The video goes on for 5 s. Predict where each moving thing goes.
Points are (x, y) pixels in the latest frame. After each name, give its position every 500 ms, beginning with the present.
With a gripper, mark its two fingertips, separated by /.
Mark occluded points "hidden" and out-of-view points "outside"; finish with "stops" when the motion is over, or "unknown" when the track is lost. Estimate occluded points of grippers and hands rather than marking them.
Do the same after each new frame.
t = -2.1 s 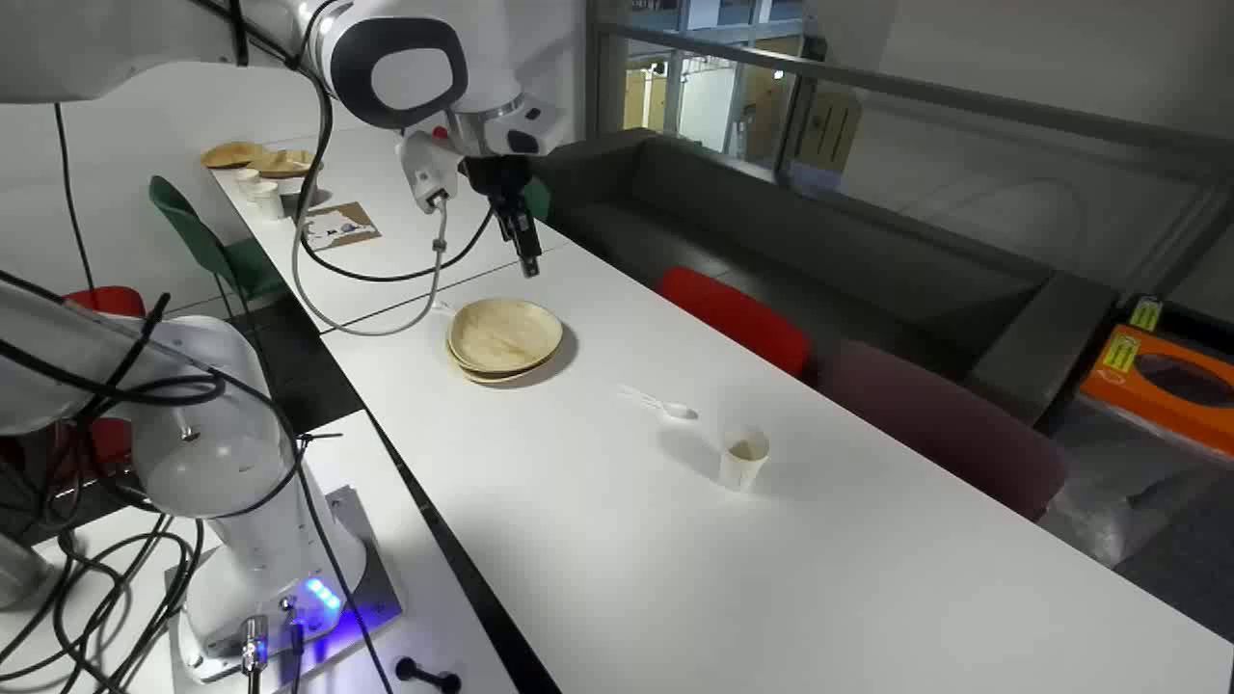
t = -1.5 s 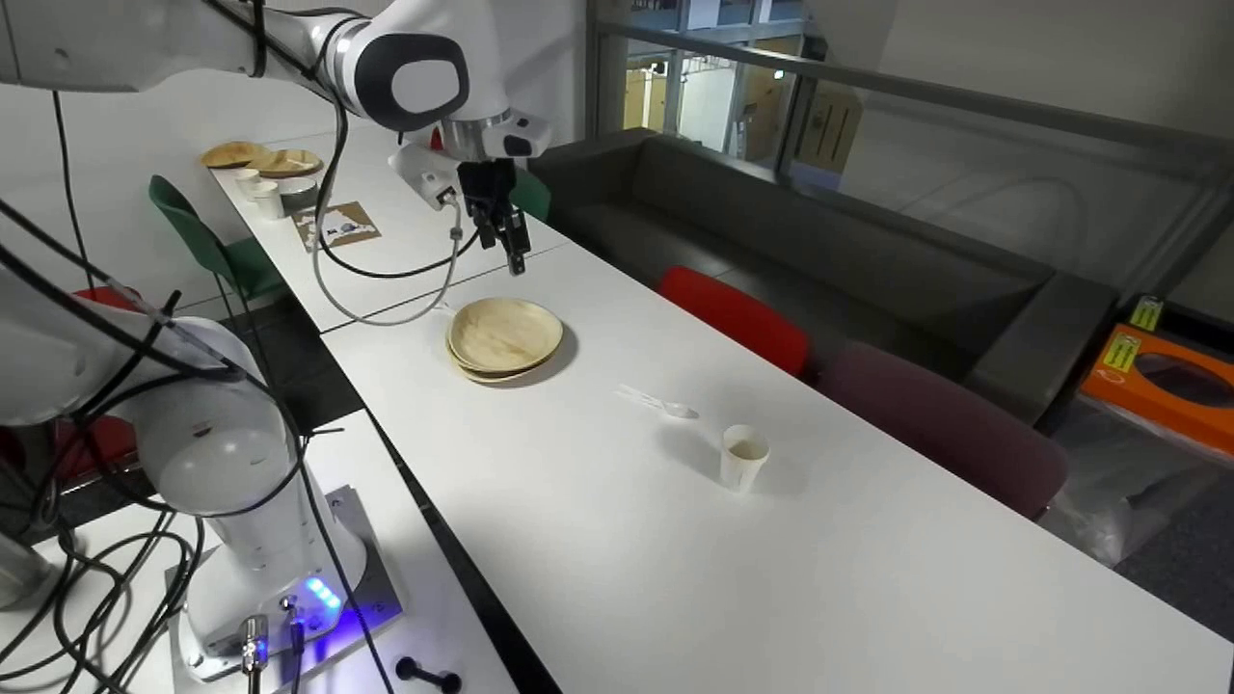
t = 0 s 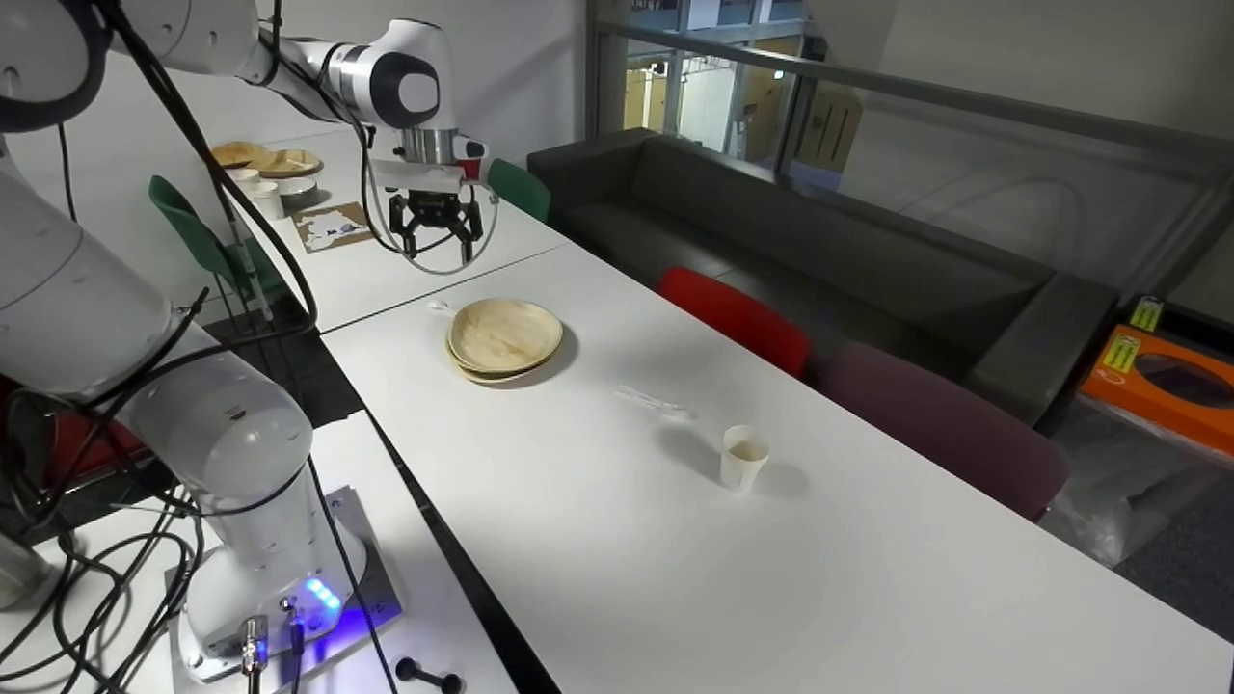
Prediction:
gripper: (467, 263)/(418, 259) (468, 256)/(417, 255) (466, 249)/(418, 255) (453, 259)/(414, 267) (432, 264)/(399, 273) (435, 264)/(402, 273) (459, 267)/(435, 281) (442, 269)/(425, 283) (438, 272)/(422, 285) (440, 281)/(424, 295) (449, 296)/(433, 312)

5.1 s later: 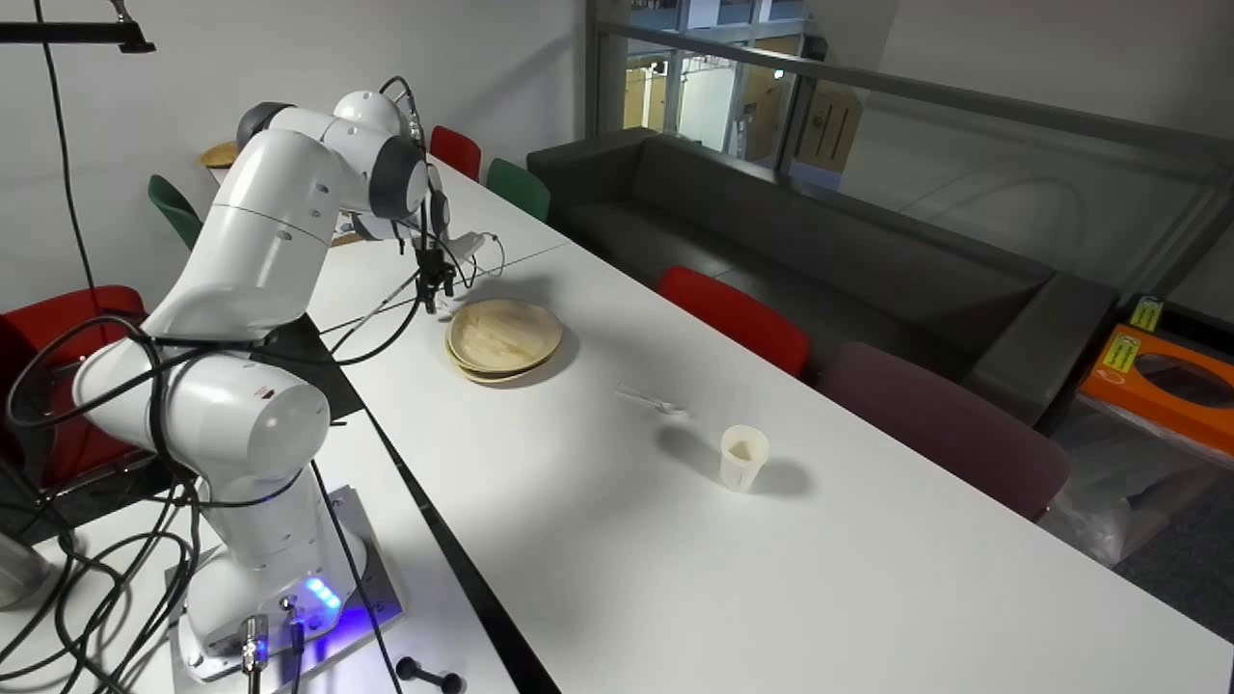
white plastic spoon: (442, 308) (442, 308) (442, 308) (441, 308) (440, 308) (439, 309) (433, 313) (423, 317) stops
gripper: (450, 296)/(434, 313) (454, 292)/(438, 310) (457, 296)/(449, 305) (454, 297)/(453, 298) (443, 302)/(435, 308) (435, 309)/(433, 310) (428, 310)/(422, 312) (415, 312)/(415, 312) (419, 309)/(411, 311) stops

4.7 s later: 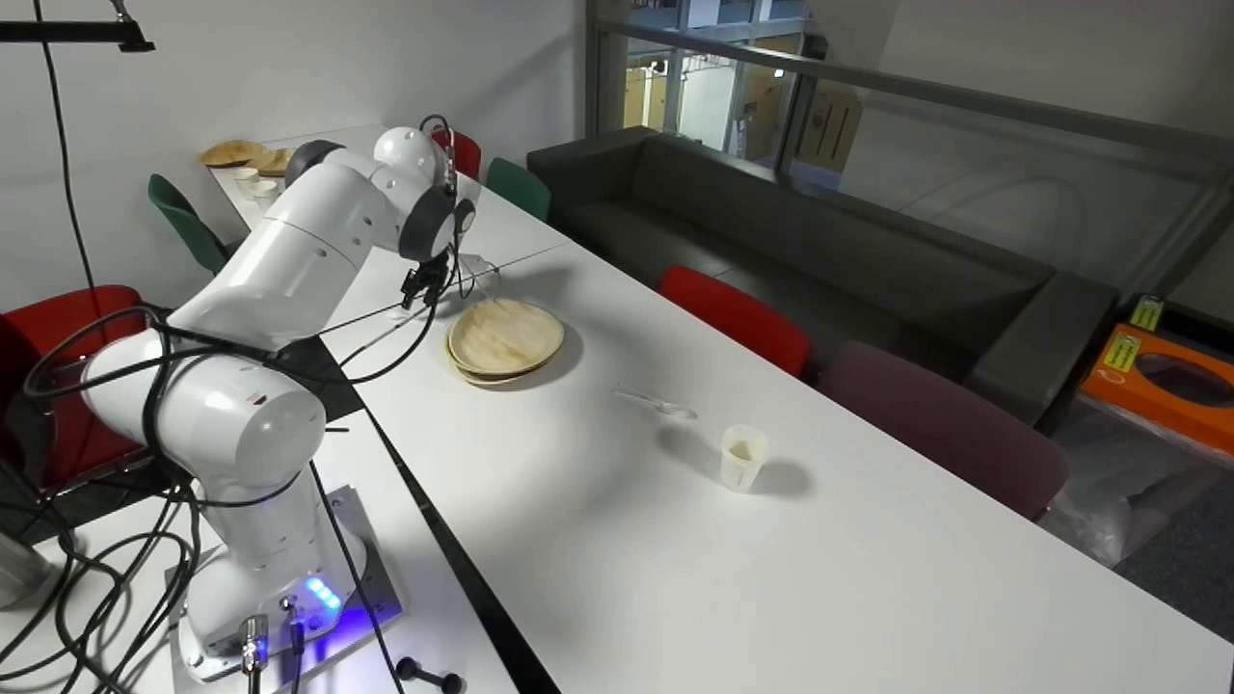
gripper: (427, 304)/(407, 310) (419, 310)/(402, 317) (430, 297)/(412, 311) (427, 299)/(407, 315) (417, 293)/(398, 309) (415, 299)/(395, 315) (410, 310)/(388, 323) (411, 314)/(388, 323) (406, 316)/(384, 324) (398, 323)/(387, 327) (405, 314)/(385, 321)

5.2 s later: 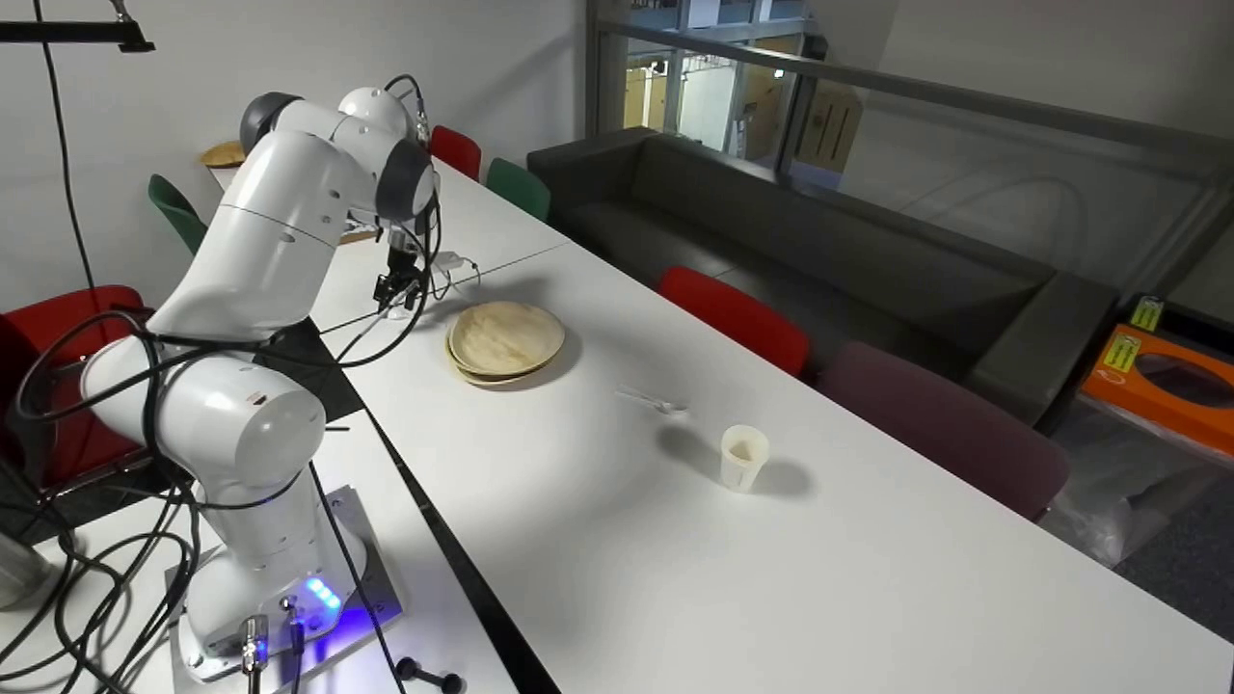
white plastic spoon: (415, 320) (415, 320) (415, 320) (412, 321) (410, 321) (409, 322) (409, 322) (413, 317) (453, 288) (500, 254) (549, 221)
gripper: (409, 309)/(385, 318) (413, 314)/(390, 320) (416, 315)/(392, 321) (414, 317)/(393, 322) (406, 323)/(399, 325) (406, 324)/(400, 325) (403, 325)/(403, 325) (406, 324)/(406, 324) (430, 297)/(430, 297) (479, 265)/(479, 265) (547, 219)/(547, 219)

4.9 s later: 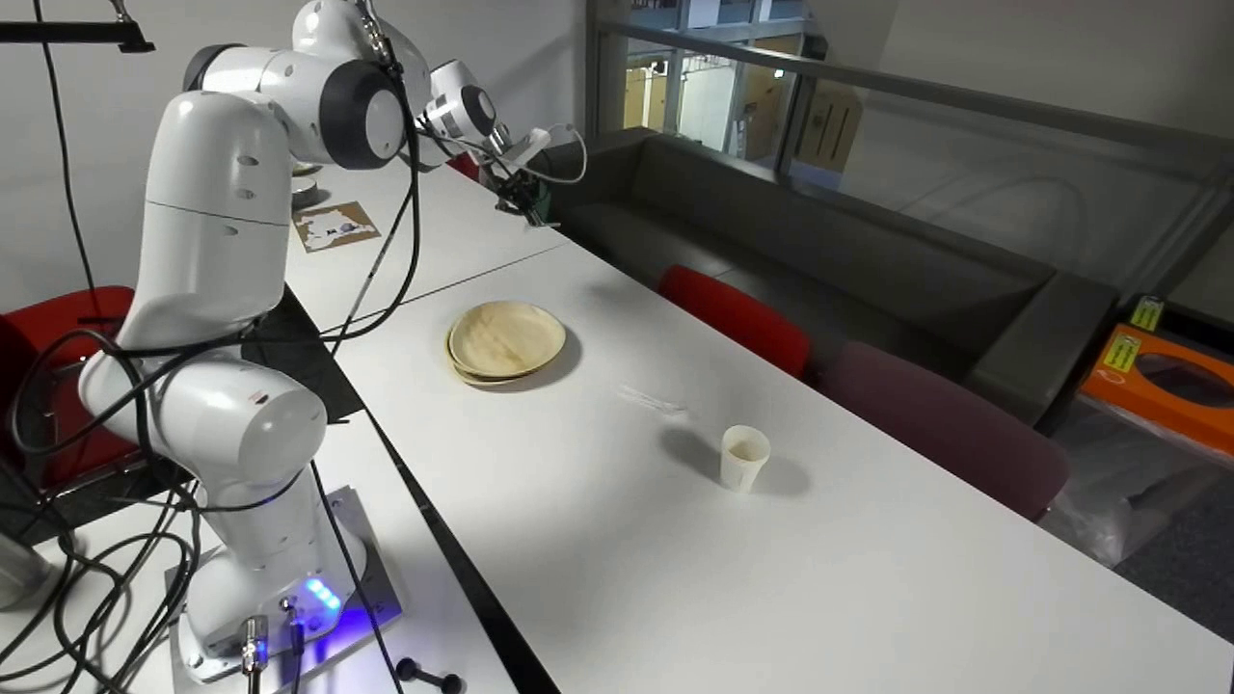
white plastic spoon: (542, 224) (597, 206) (645, 195) (661, 193) (637, 206) (619, 227) (604, 247) (595, 269) (586, 292) (593, 304) (611, 310)
gripper: (539, 224)/(539, 224) (600, 203)/(600, 204) (652, 192)/(652, 192) (666, 194)/(666, 195) (641, 208)/(641, 208) (620, 227)/(620, 227) (610, 253)/(610, 253) (608, 279)/(608, 279) (592, 295)/(592, 295) (582, 302)/(582, 302) (607, 300)/(606, 300)

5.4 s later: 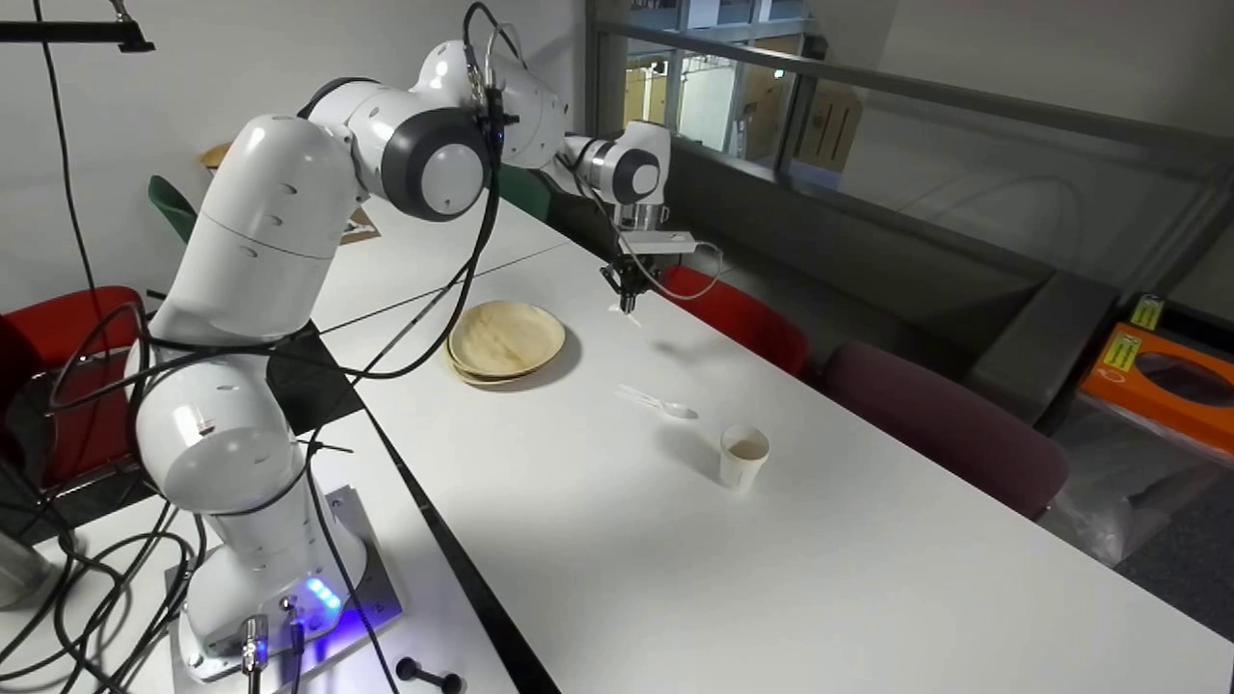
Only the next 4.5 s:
white plastic spoon: (625, 314) (633, 317) (633, 330) (631, 344) (628, 351) (627, 360) stops
gripper: (628, 314)/(628, 314) (638, 317)/(637, 318) (636, 329)/(636, 329) (633, 342)/(633, 342) (628, 350)/(628, 350) (630, 352)/(627, 354) (637, 345)/(621, 356) (629, 333)/(608, 348) (623, 343)/(602, 356) (617, 350)/(598, 363)

